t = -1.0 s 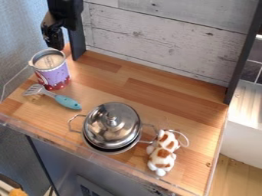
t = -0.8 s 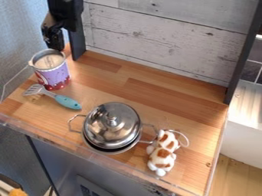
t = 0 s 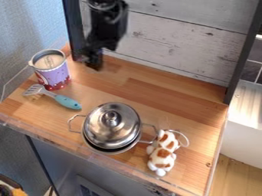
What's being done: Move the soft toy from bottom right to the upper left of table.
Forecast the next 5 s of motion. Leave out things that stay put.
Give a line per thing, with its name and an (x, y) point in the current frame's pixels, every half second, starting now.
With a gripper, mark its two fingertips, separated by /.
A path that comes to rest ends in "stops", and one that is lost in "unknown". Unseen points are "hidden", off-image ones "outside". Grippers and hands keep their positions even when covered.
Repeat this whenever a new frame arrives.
white and brown soft toy: (163, 152) (163, 152) (163, 152) (163, 152) (163, 152) (163, 152) (164, 151) (168, 147) (184, 128) (181, 102) (139, 72)
black robot gripper: (96, 70)/(106, 52) (130, 101)/(145, 80) (153, 131)/(171, 106) (167, 149)/(185, 123) (169, 162)/(187, 136) (154, 170)/(171, 144) (156, 169)/(169, 148) (162, 163)/(172, 147) (183, 144)/(191, 128) (181, 115)/(187, 101) (140, 82)/(146, 70)

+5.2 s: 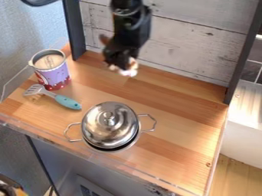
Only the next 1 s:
white and brown soft toy: (122, 60) (108, 63) (94, 65)
black robot gripper: (123, 69)/(129, 58) (110, 72)/(115, 61) (96, 74)/(101, 64)

